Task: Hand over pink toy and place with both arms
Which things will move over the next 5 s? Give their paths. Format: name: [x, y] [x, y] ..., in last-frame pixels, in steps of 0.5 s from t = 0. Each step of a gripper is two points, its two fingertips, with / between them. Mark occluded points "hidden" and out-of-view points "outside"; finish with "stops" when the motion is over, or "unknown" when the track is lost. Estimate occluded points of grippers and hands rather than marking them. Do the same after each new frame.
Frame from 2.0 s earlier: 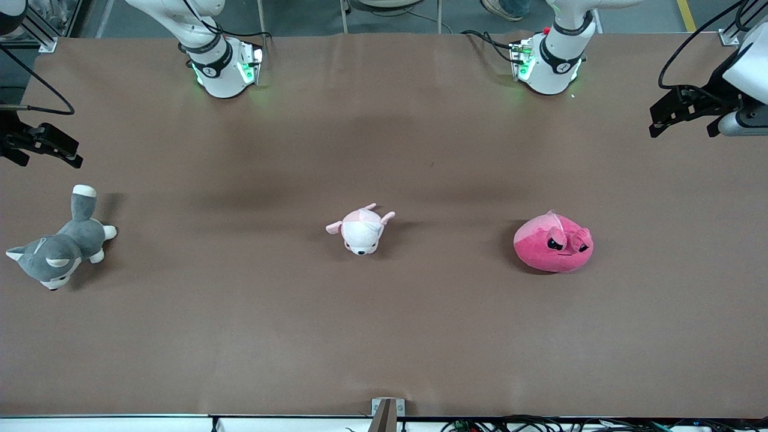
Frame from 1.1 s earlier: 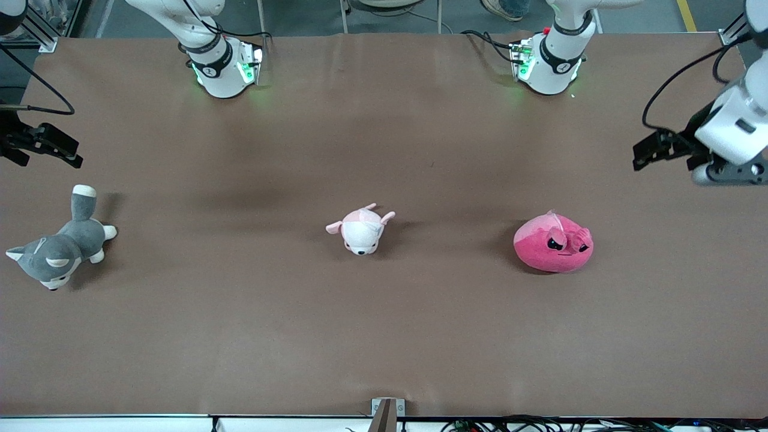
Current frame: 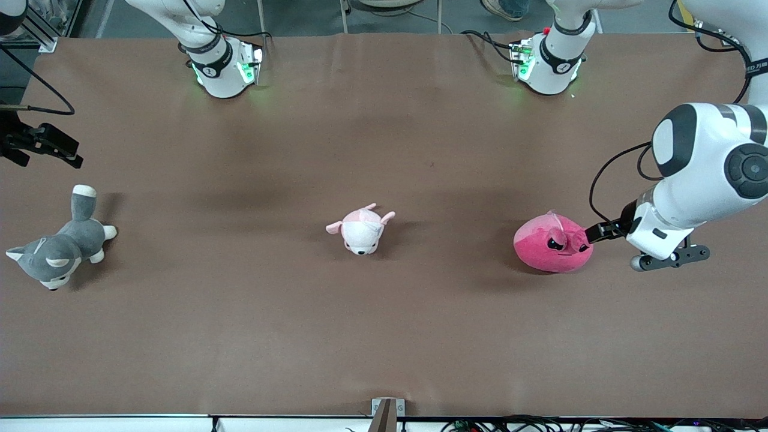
bright pink round plush toy: [553, 244] [553, 244] [553, 244] [554, 244] [561, 252] [523, 228] [446, 181] [392, 169] [367, 182] [347, 195] [348, 194]
robot's left gripper: [590, 239]/[624, 233] [584, 247]/[612, 241] [577, 245]/[600, 240] [579, 242]/[586, 241] [579, 242]/[582, 242] [549, 211]/[552, 211] [461, 157]/[464, 157] [393, 140]/[397, 140] [364, 157]/[367, 156] [352, 169]/[355, 168] [348, 170]/[351, 169]
robot's right gripper: [28, 162]/[78, 164] [29, 162]/[78, 164] [29, 162]/[78, 164] [29, 162]/[79, 164] [30, 162]/[79, 164] [40, 161]/[87, 162] [90, 160]/[124, 155] [142, 155]/[163, 145] [203, 151]/[223, 137] [262, 168]/[284, 157] [291, 175]/[314, 165]

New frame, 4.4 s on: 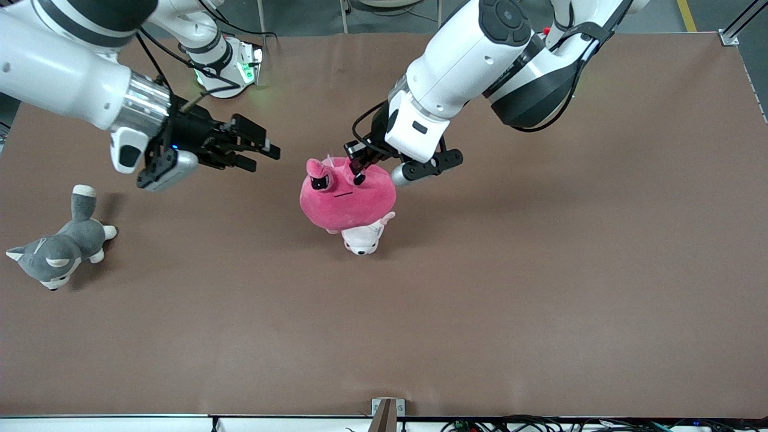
bright pink round plush toy: [347, 196] [348, 194] [350, 192] [347, 193] [318, 202] [266, 215] [207, 231] [198, 231] [209, 227] [212, 227] [208, 233]
robot's left gripper: [353, 169]/[356, 168] [348, 169]/[351, 169] [348, 170]/[352, 169] [346, 170]/[349, 170] [336, 174]/[363, 167] [390, 208]/[428, 192] [514, 241]/[554, 226] [578, 246]/[624, 233] [623, 204]/[676, 197] [635, 155]/[686, 151] [630, 135]/[681, 131]
robot's right gripper: [257, 166]/[280, 154] [289, 174]/[313, 164] [307, 180]/[331, 171] [317, 180]/[324, 178] [311, 181]/[315, 180] [226, 201]/[229, 200] [170, 219]/[173, 219] [175, 223]/[177, 222] [184, 222]/[186, 222] [188, 223]/[190, 223] [148, 238]/[162, 234]

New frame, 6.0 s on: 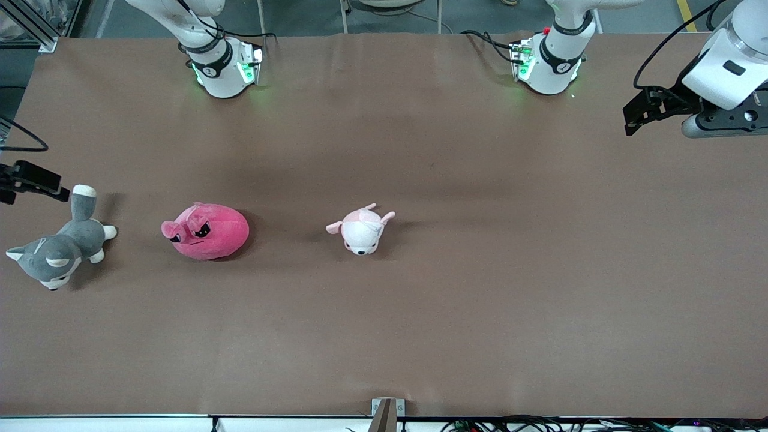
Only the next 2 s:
robot's right gripper: [15, 198]/[65, 196] [7, 193]/[58, 193] [10, 187]/[63, 187] [20, 171]/[71, 172] [26, 160]/[77, 160]

